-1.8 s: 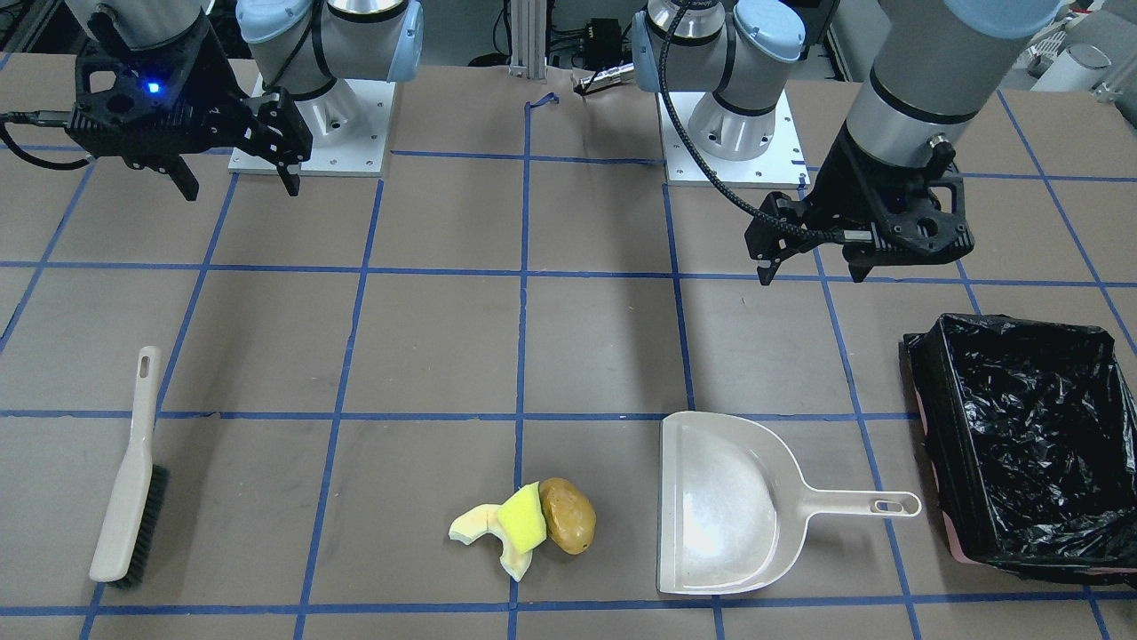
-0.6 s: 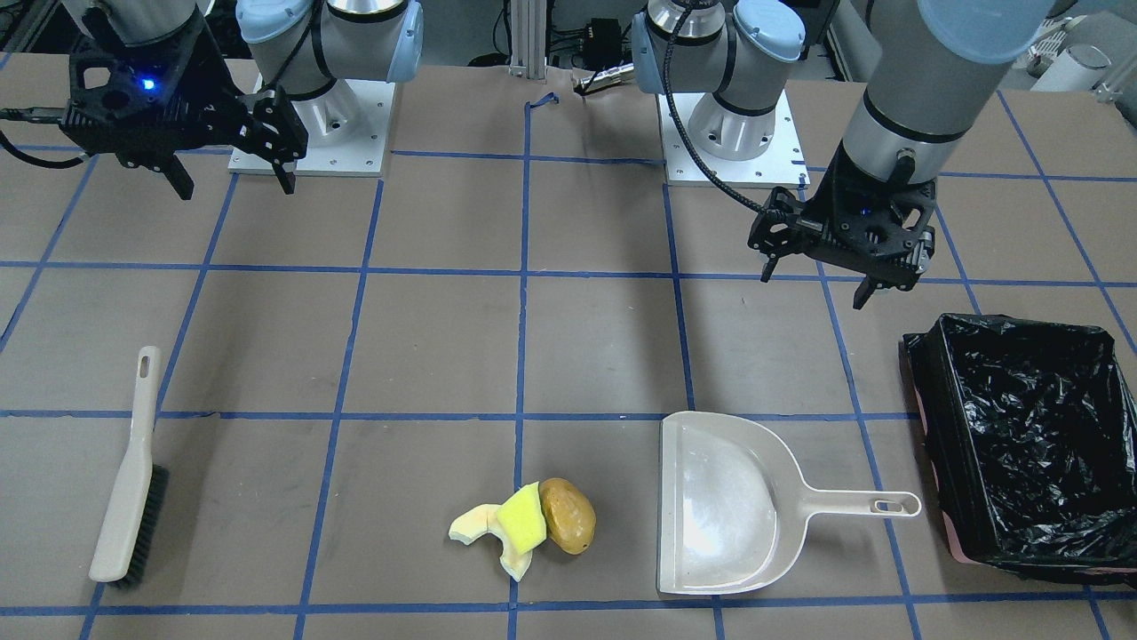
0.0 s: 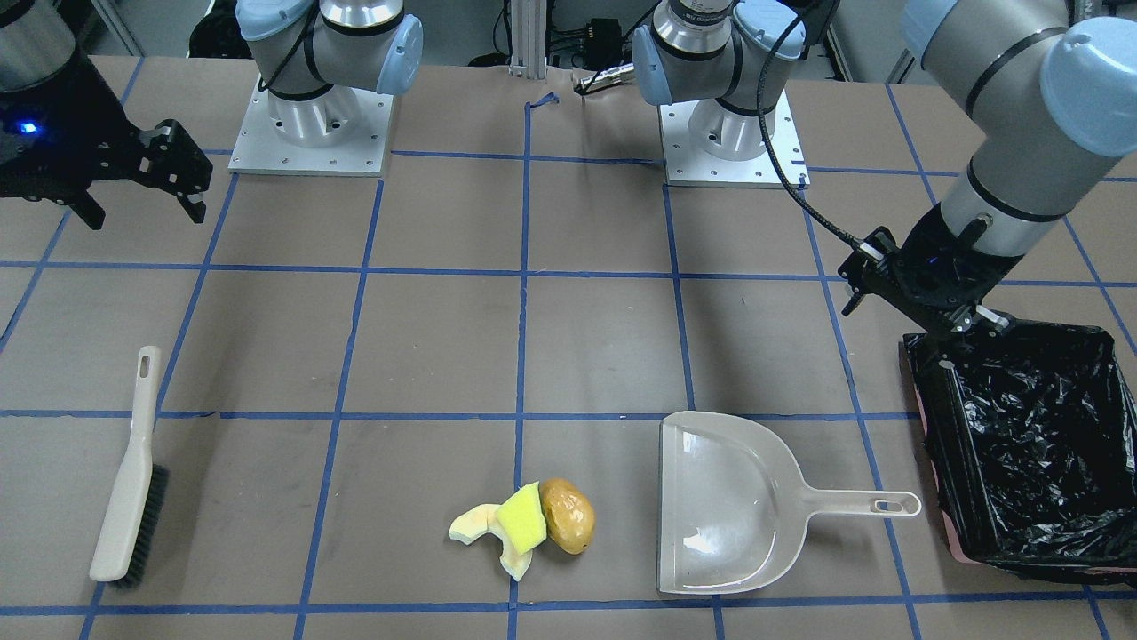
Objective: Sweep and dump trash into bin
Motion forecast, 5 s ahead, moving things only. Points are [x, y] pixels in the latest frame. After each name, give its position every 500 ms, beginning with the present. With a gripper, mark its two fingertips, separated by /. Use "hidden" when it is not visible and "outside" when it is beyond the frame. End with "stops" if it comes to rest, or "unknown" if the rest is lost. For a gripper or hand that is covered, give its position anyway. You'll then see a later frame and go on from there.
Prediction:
white hand brush with black bristles: [130, 480] [130, 480] [130, 480] [130, 480] [130, 480] [130, 480] [130, 480] [129, 480] [128, 480] [129, 484] [189, 495]
robot's left gripper: [914, 370]/[846, 316] [909, 444]/[866, 373] [902, 492]/[869, 417] [885, 520]/[859, 446] [871, 537]/[855, 463] [869, 542]/[856, 469] [866, 535]/[856, 464] [861, 525]/[854, 475] stops
robot's right gripper: [195, 219]/[100, 223] [124, 291]/[34, 295] [124, 343]/[40, 346] [130, 367]/[50, 368] [147, 377]/[70, 377] [165, 380]/[94, 381] [176, 380]/[112, 381] [170, 382]/[128, 382] [160, 384]/[140, 384] [157, 386]/[137, 386] [208, 397]/[188, 398]

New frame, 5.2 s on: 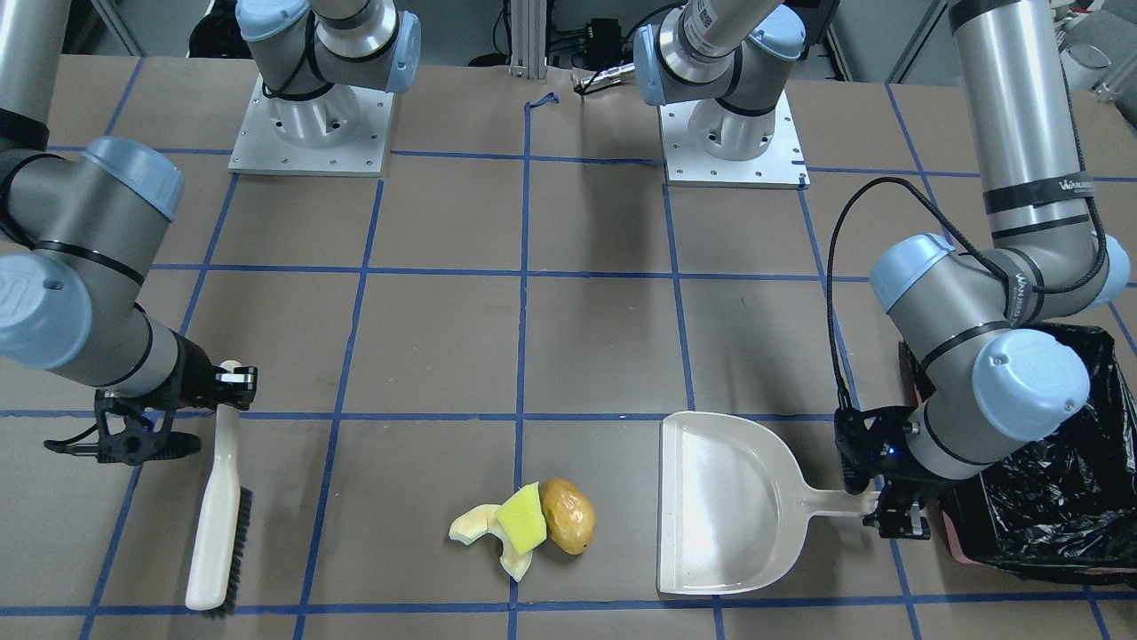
white hand brush with black bristles: [219, 500] [298, 491] [365, 485] [405, 484] [440, 478] [475, 473] [518, 463] [564, 451] [605, 447] [643, 446] [682, 445]
brown potato: [567, 516] [567, 516] [567, 516] [567, 516] [570, 512] [574, 508] [591, 484] [615, 451] [638, 440] [660, 438] [682, 436]
yellow and green sponge: [521, 517] [521, 517] [521, 517] [521, 517] [530, 527] [540, 537] [559, 547] [583, 556] [596, 557] [604, 556] [612, 555]
pale curved peel piece: [492, 535] [492, 535] [492, 535] [492, 535] [508, 538] [525, 541] [550, 545] [578, 550] [593, 552] [604, 554] [614, 556]
robot's right gripper: [243, 400]/[222, 402] [328, 398]/[309, 398] [389, 387]/[370, 387] [424, 389]/[406, 389] [464, 392]/[445, 391] [494, 383]/[475, 382] [539, 379]/[521, 378] [578, 368]/[560, 367] [611, 357]/[593, 356] [655, 363]/[637, 362] [698, 352]/[680, 351]

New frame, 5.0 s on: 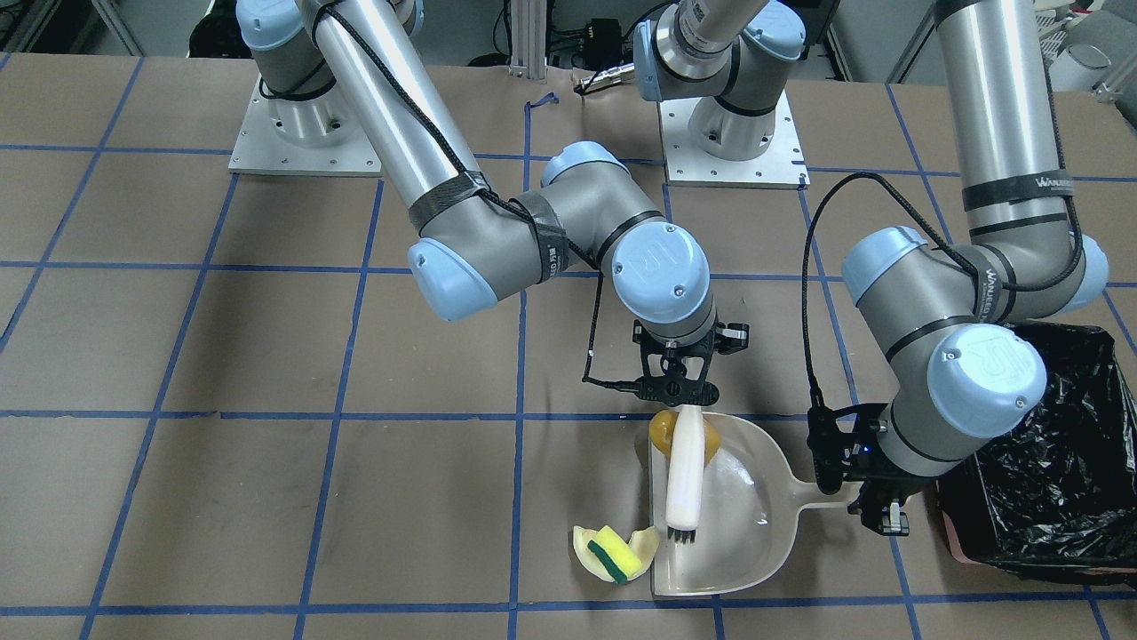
white hand brush with black bristles: [686, 444] [697, 441] [615, 451] [538, 465] [534, 486] [531, 507] [535, 512] [560, 502] [599, 488] [638, 474] [663, 465]
yellow and green sponge: [613, 555] [613, 555] [613, 555] [613, 555] [613, 555] [613, 555] [613, 555] [628, 550] [657, 542] [685, 533] [706, 527]
pale curved peel piece: [615, 556] [615, 556] [615, 556] [615, 556] [615, 556] [615, 556] [615, 556] [633, 554] [666, 550] [699, 546] [717, 544]
robot's right gripper: [703, 350]/[684, 349] [727, 339]/[708, 338] [654, 345]/[634, 341] [556, 346]/[536, 344] [522, 382]/[502, 383] [525, 406]/[506, 407] [533, 408]/[514, 409] [549, 406]/[531, 408] [590, 394]/[572, 395] [629, 378]/[611, 379] [666, 359]/[649, 360]

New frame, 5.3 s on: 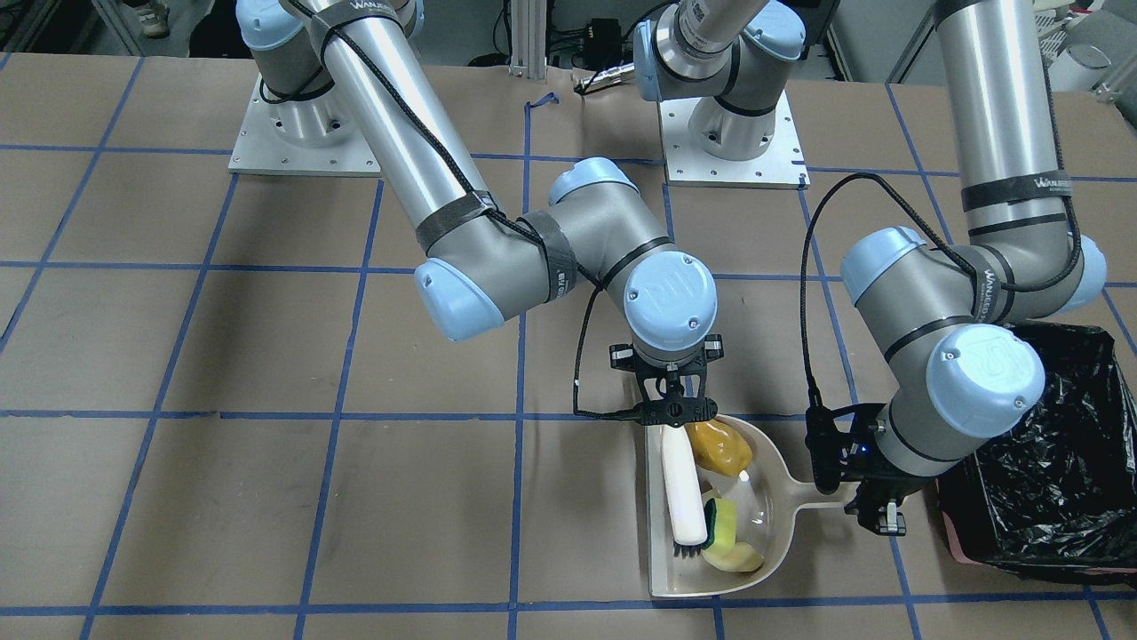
white hand brush with black bristles: [679, 459] [631, 474] [520, 478] [368, 475] [216, 473] [136, 474] [126, 480] stops
white dustpan: [743, 505] [743, 505] [754, 503] [773, 500] [792, 497] [849, 487] [941, 466] [1012, 424] [1083, 381] [1102, 366] [1102, 357]
brown potato: [718, 444] [713, 446] [722, 443] [742, 438] [761, 433] [813, 419] [893, 396] [966, 364] [1040, 331] [1055, 322] [1060, 328]
yellow and green sponge: [719, 523] [717, 523] [732, 521] [760, 519] [788, 517] [854, 505] [954, 482] [1035, 439] [1115, 395] [1129, 380] [1130, 372]
pale curved peel piece: [728, 542] [725, 541] [737, 538] [761, 535] [784, 531] [845, 519] [939, 495] [1016, 449] [1093, 403] [1106, 385] [1109, 378]
robot's left gripper: [847, 511]/[843, 485] [847, 511]/[843, 485] [847, 512]/[842, 486] [852, 513]/[846, 488] [886, 505]/[878, 479] [969, 478]/[957, 452] [1068, 438]/[1051, 412] outside/[1130, 356] outside outside outside
robot's right gripper: [670, 363]/[652, 364] [641, 380]/[622, 380] [549, 385]/[529, 382] [377, 383]/[355, 381] [243, 370]/[222, 369] [164, 365]/[143, 365] [159, 377]/[139, 378] [157, 385]/[137, 386] [158, 384]/[139, 384] [159, 385]/[140, 384] [163, 385]/[126, 385]

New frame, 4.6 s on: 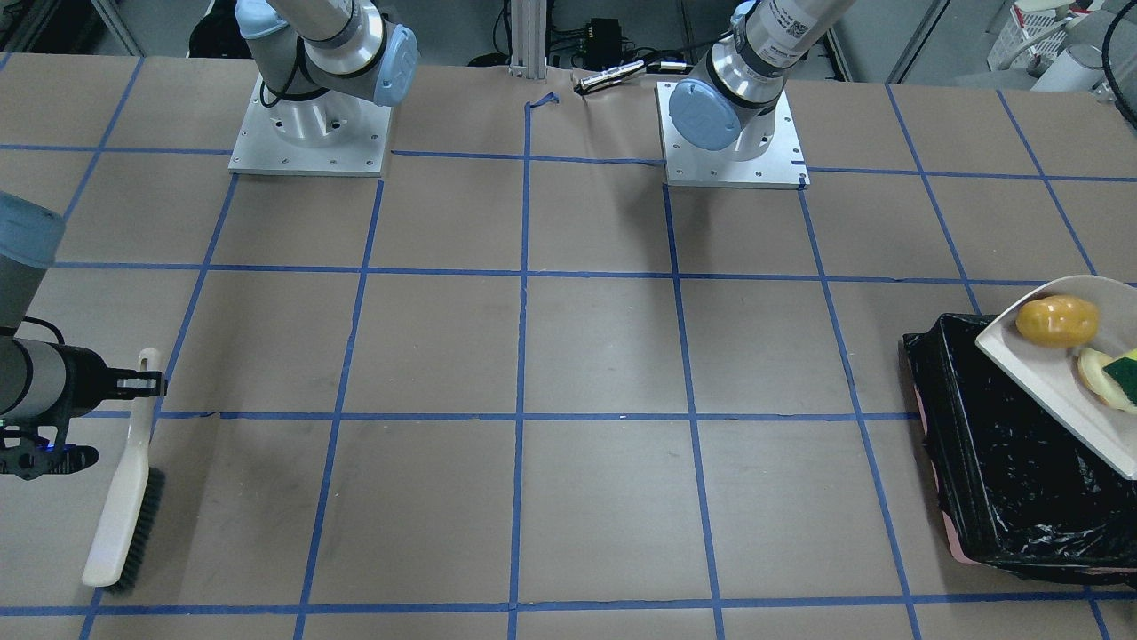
white dustpan: [1105, 363] [1101, 356] [1096, 349] [1090, 341] [1076, 330] [1070, 320] [1072, 315] [1073, 311] stops
brown potato: [1057, 320] [1061, 330] [1065, 340] [1060, 376] [1021, 508] stops
yellow and green sponge: [1130, 377] [1130, 370] [1130, 363] [1127, 355] [1112, 344] [1109, 335] [1112, 332] [1113, 337] [1112, 348] stops
pale curved peel piece: [1107, 382] [1109, 377] [1112, 372] [1109, 364] [1083, 344] [1077, 331] [1080, 328] [1081, 332] [1081, 341] stops
robot's right gripper: [159, 385]/[140, 385] [166, 384]/[114, 384] [136, 356]/[54, 354] [204, 296]/[110, 294] [295, 261]/[201, 268] [299, 214]/[203, 222] [309, 203]/[213, 214] [296, 201]/[199, 208] [288, 194]/[189, 199] stops

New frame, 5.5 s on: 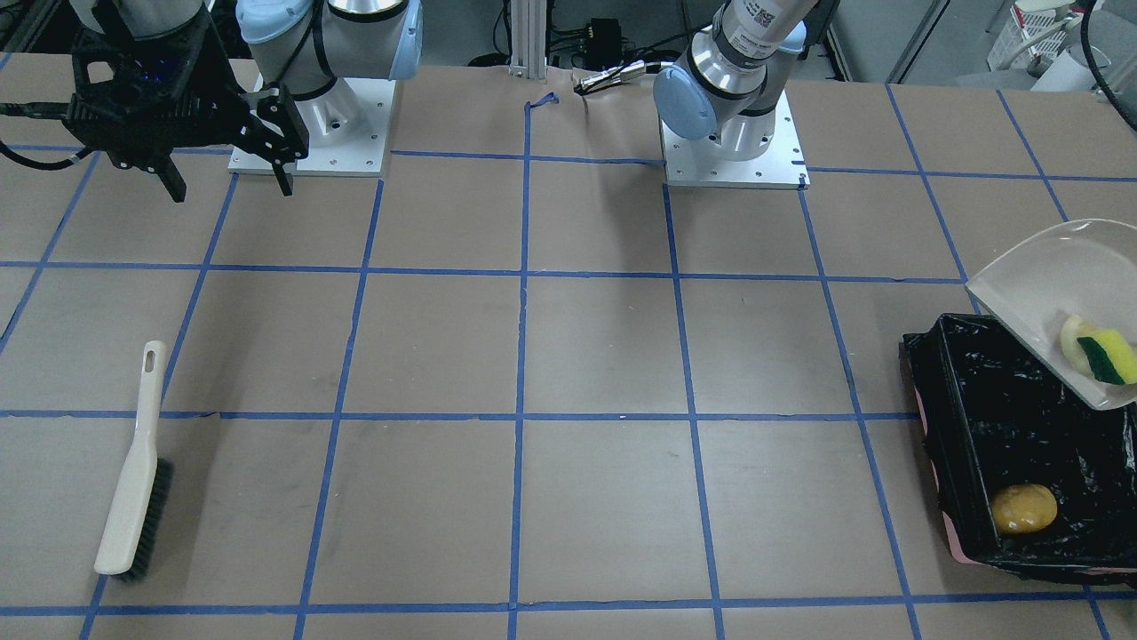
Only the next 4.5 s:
white dustpan: [1080, 306] [1091, 303] [1100, 302] [1109, 302] [1117, 302] [1061, 331] [987, 367] [913, 404] [849, 440] [788, 478]
yellow and green sponge: [1109, 356] [1113, 356] [1081, 374] [1043, 396] [1005, 417] [998, 422] [999, 422] [1000, 423] hidden hidden
pale curved peel piece: [1080, 345] [1090, 342] [1073, 364] [1053, 390] [1033, 416] [1029, 421] [1029, 421] [1029, 421] hidden hidden
robot's left gripper: outside outside outside outside outside outside outside [1121, 374]/[1104, 346] [942, 454]/[936, 426] [909, 502]/[905, 473]

